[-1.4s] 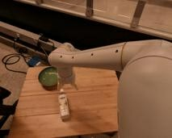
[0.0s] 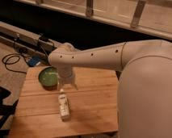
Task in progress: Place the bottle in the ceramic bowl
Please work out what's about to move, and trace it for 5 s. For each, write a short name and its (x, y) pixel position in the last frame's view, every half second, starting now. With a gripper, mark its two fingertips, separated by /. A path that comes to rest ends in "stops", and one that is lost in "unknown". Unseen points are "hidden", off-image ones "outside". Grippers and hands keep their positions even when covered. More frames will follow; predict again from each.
white labeled bottle: (64, 106) (64, 106) (64, 106) (64, 106) (64, 106) (64, 106) (64, 105) (62, 90) (57, 76) (51, 71) (51, 71)
robot's right gripper: (61, 91)/(78, 89) (61, 91)/(78, 89) (59, 93)/(75, 90) (55, 100)/(70, 96) (55, 106)/(69, 101) (60, 106)/(67, 104) (63, 104)/(64, 104) (64, 91)/(65, 90) (58, 77)/(59, 77) (51, 72)/(53, 71) (50, 73)/(54, 70)

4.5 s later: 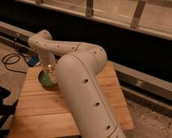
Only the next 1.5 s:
robot's right gripper: (51, 72)/(53, 71) (50, 73)/(54, 70) (44, 75)/(58, 68) (44, 75)/(59, 67)

